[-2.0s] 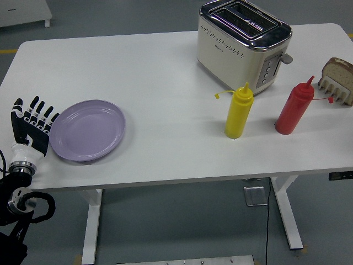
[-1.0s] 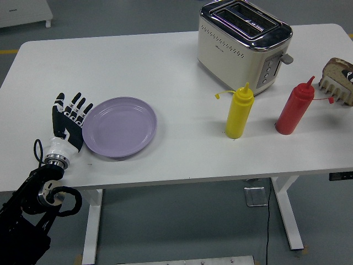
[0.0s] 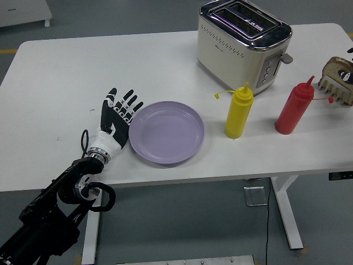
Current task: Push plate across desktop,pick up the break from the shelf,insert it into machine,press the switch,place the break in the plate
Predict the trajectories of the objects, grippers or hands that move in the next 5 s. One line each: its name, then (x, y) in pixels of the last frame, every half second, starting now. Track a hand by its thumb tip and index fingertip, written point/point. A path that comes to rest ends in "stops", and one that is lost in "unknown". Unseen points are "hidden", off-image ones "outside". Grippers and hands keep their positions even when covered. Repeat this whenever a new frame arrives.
slice of bread: (339, 80) (339, 77) (339, 64) (341, 31) (317, 2) (259, 1) (247, 3) (248, 8) (250, 14) (237, 18) (241, 22)
left robot hand: (115, 89)/(132, 91) (109, 85)/(127, 86) (63, 73)/(83, 70) (16, 60)/(41, 54) (0, 72)/(23, 65) (0, 87)/(9, 78) (0, 86)/(11, 78) (0, 87)/(17, 79) (0, 87)/(17, 79) (0, 88)/(18, 81) (0, 90)/(18, 83)
right robot hand: (339, 72)/(348, 51) (341, 66)/(346, 53) (349, 52)/(351, 43) outside outside outside outside (255, 0)/(259, 0) (254, 1)/(255, 0) (245, 5)/(244, 0) (263, 0)/(264, 0)

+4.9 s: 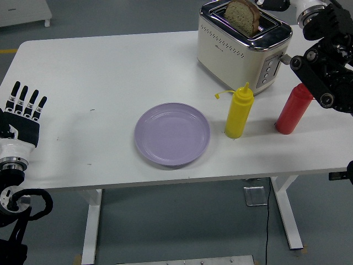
slice of bread: (241, 22) (241, 22) (241, 22) (241, 22) (241, 22) (241, 22) (241, 26) (240, 32) (240, 35) (240, 27) (240, 24)
gray toaster lever: (286, 59) (286, 59) (286, 59) (286, 59) (286, 59) (285, 61) (283, 65) (281, 70) (280, 74) (284, 64) (285, 62)
right robot hand: (255, 1)/(257, 0) (292, 0)/(290, 0) (311, 13)/(302, 8) (305, 32)/(297, 31) (298, 47)/(290, 49) (292, 55)/(284, 57) (289, 60)/(281, 62) (287, 66)/(279, 68) (285, 70)/(277, 72) (297, 56)/(289, 59) (299, 33)/(308, 11)

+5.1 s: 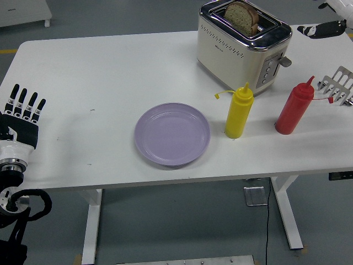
slice of bread: (240, 24) (240, 24) (240, 24) (240, 24) (240, 24) (240, 24) (239, 23) (243, 13) (255, 0) (190, 6) (151, 103)
left robot hand: (0, 92)/(17, 85) (0, 92)/(17, 85) (0, 93)/(15, 86) (0, 92)/(17, 85) (0, 90)/(17, 83) (0, 89)/(16, 82) (0, 88)/(15, 80) (0, 90)/(13, 83) (0, 94)/(13, 87) stops
right robot hand: (298, 28)/(312, 0) (252, 2)/(258, 0) (238, 13)/(250, 0) (234, 18)/(252, 5) (235, 20)/(251, 6) (234, 22)/(247, 4) (236, 21)/(245, 6) (245, 8)/(252, 3) outside (195, 0)/(185, 0) (146, 92)/(135, 76)

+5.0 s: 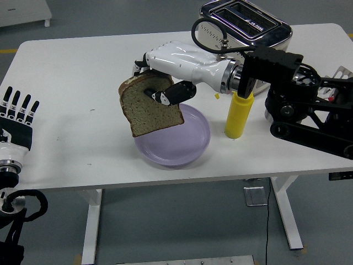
purple plate: (172, 134) (172, 134) (165, 131) (170, 140) stops
slice of bread: (151, 103) (161, 132) (168, 134) (173, 134) (173, 130) (171, 129) stops
right robot hand: (146, 92)/(135, 76) (155, 120)/(146, 107) (162, 119)/(154, 105) (167, 118)/(160, 104) (168, 116)/(162, 100) (164, 113)/(159, 99) (159, 97)/(153, 82) (147, 50)/(145, 28) outside (312, 0)/(320, 0) (326, 0)/(341, 0)

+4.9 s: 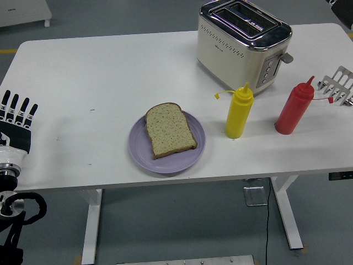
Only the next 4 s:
right robot hand: (322, 0)/(338, 0) (341, 2)/(352, 0) (347, 8)/(352, 0) (347, 9)/(352, 0) (347, 10)/(352, 0) (346, 11)/(352, 0) (344, 10)/(351, 0) (344, 13)/(351, 2) (345, 10)/(352, 0)

